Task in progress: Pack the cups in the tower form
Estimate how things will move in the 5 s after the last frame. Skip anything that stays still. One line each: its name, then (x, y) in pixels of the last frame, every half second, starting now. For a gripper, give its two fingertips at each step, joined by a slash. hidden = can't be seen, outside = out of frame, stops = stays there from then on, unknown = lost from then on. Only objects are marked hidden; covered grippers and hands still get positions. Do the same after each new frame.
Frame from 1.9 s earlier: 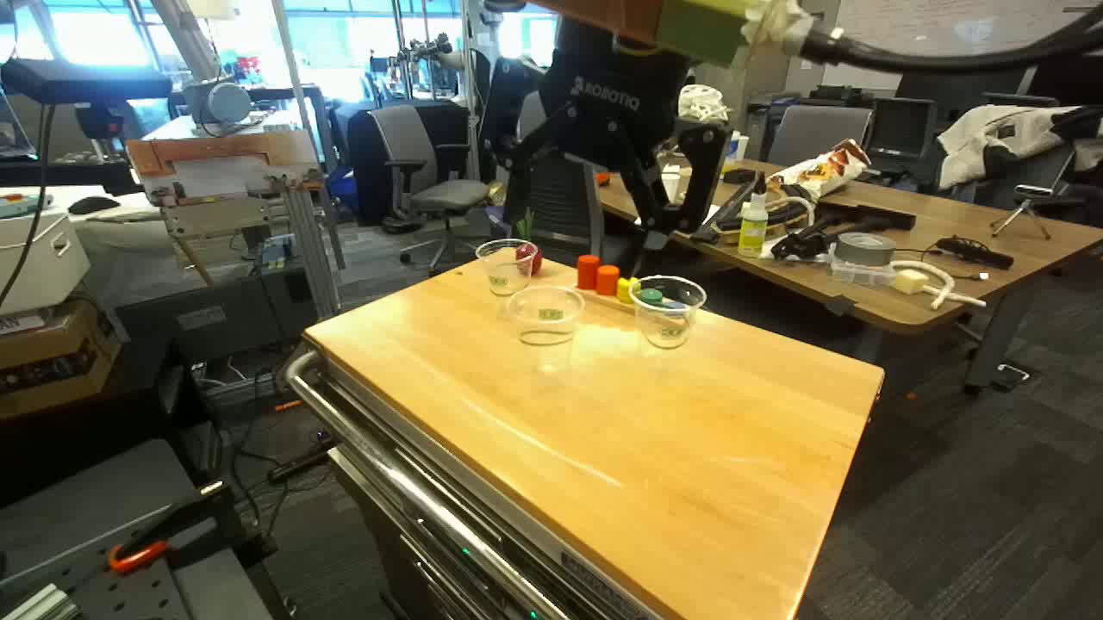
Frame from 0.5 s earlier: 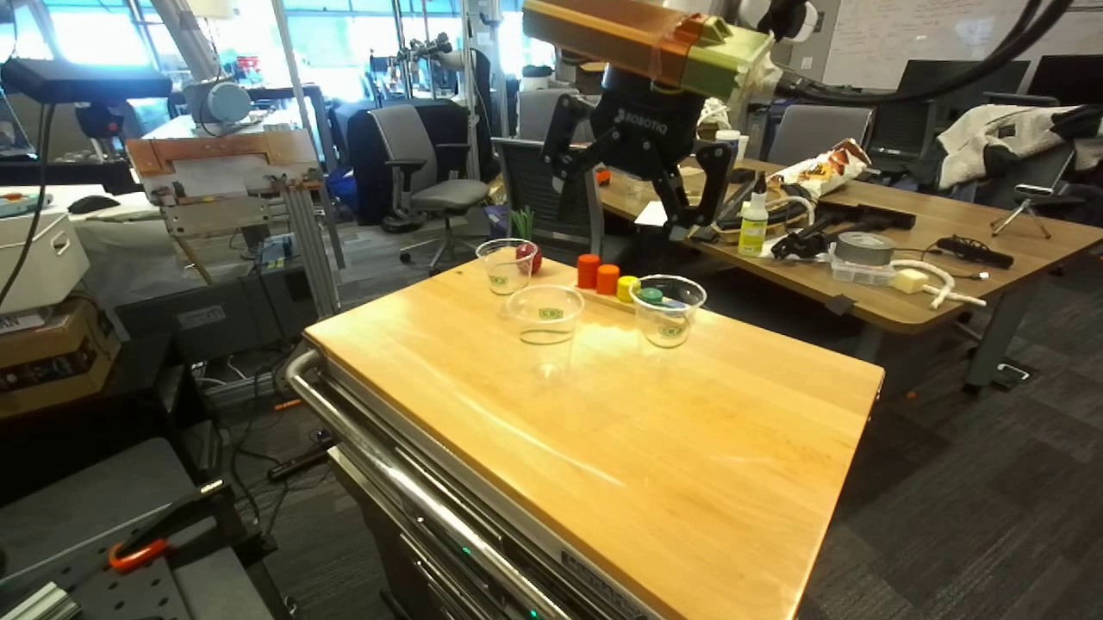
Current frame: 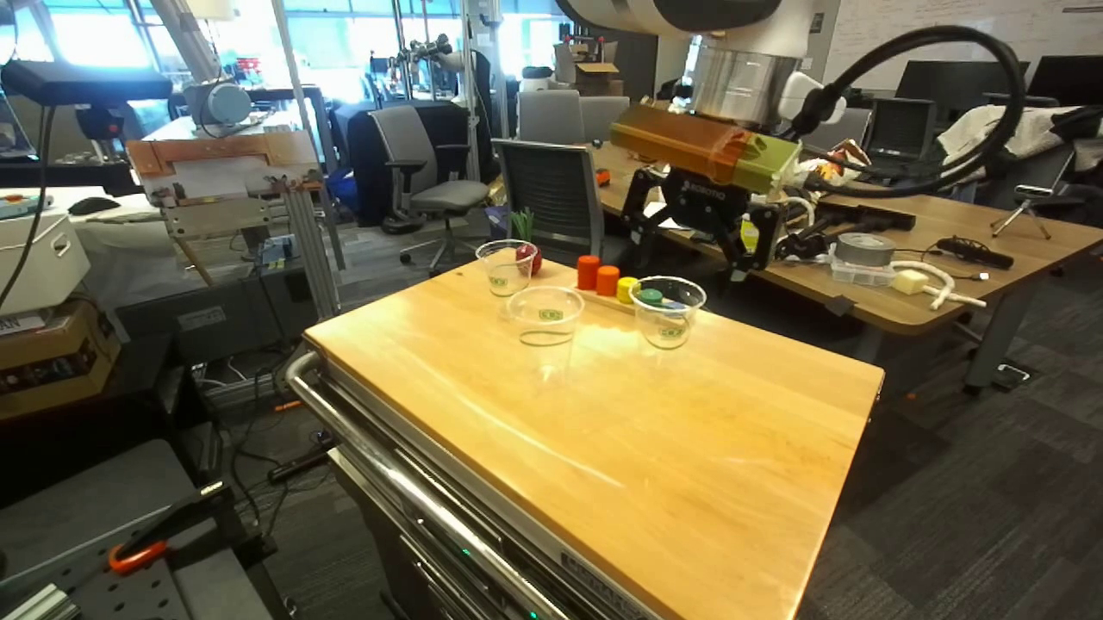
clear plastic cup: (667, 312) (667, 312) (672, 313) (663, 304) (626, 276) (589, 248) (553, 241) (517, 257) (500, 257) (510, 248) (531, 245)
gripper: (718, 299)/(643, 269) (750, 319)/(683, 289) (725, 339)/(691, 322) (706, 331)/(704, 330) (714, 247)/(712, 246) (640, 210)/(638, 209) (584, 252)/(582, 251) (545, 269)/(544, 268) (527, 272)/(525, 271) (542, 251)/(540, 250) (561, 251)/(559, 250)

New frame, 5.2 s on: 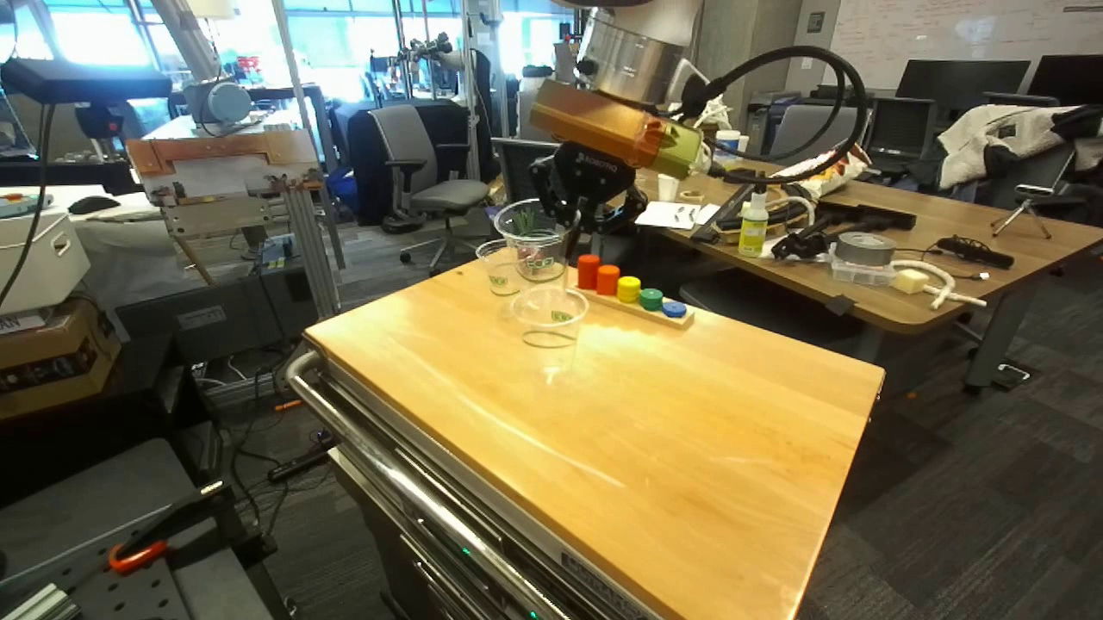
clear plastic cup: (539, 251) (553, 303) (548, 332) stops
clear plastic cup: (507, 267) (507, 267) (507, 267) (507, 267) (507, 267) (508, 267) (512, 265) (515, 267) (528, 269) (573, 239) (632, 191)
gripper: (568, 259)/(566, 259) (587, 295)/(571, 291) (603, 282)/(546, 269) (562, 248)/(495, 235) (543, 260)/(484, 247) (540, 267)/(486, 256) (553, 260)/(501, 251) (557, 282)/(520, 276) (551, 286)/(545, 285) (599, 259)/(597, 259) (668, 191)/(667, 191)

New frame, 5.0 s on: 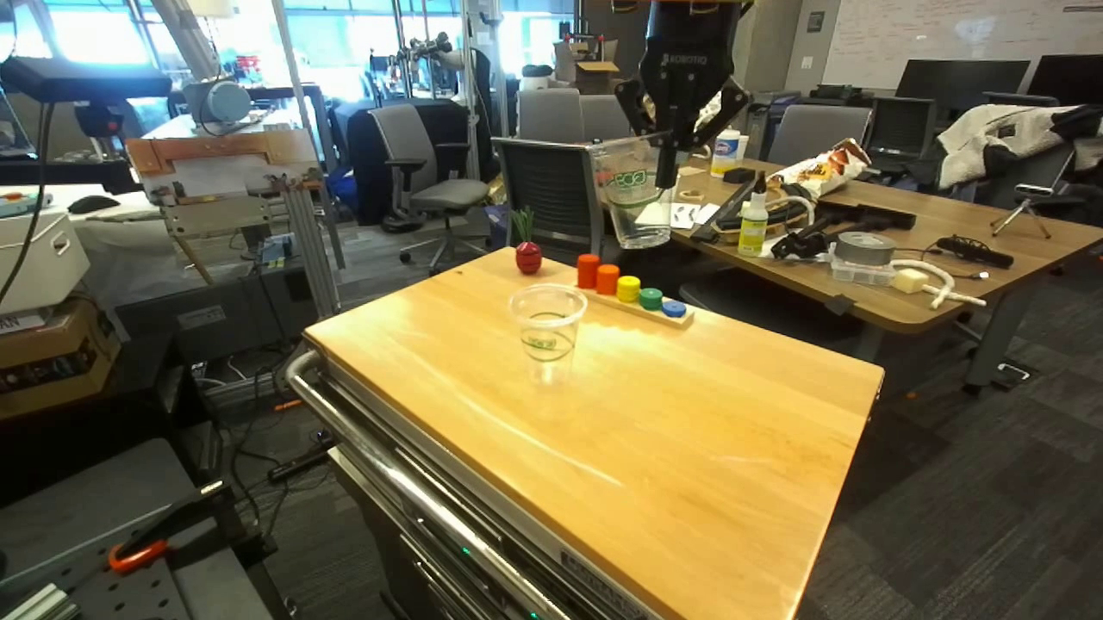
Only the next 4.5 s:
clear plastic cup: (632, 191) (595, 215) (546, 233) (521, 244) (518, 250) (526, 252) (538, 253) (551, 265) (548, 329) (548, 329)
gripper: (668, 191)/(667, 191) (626, 220)/(624, 219) (579, 255)/(577, 254) (545, 250)/(544, 249) (545, 267)/(543, 266) (551, 265)/(549, 264) (560, 264)/(559, 263) (584, 274)/(580, 273) (602, 292)/(559, 275) (642, 266)/(554, 234)

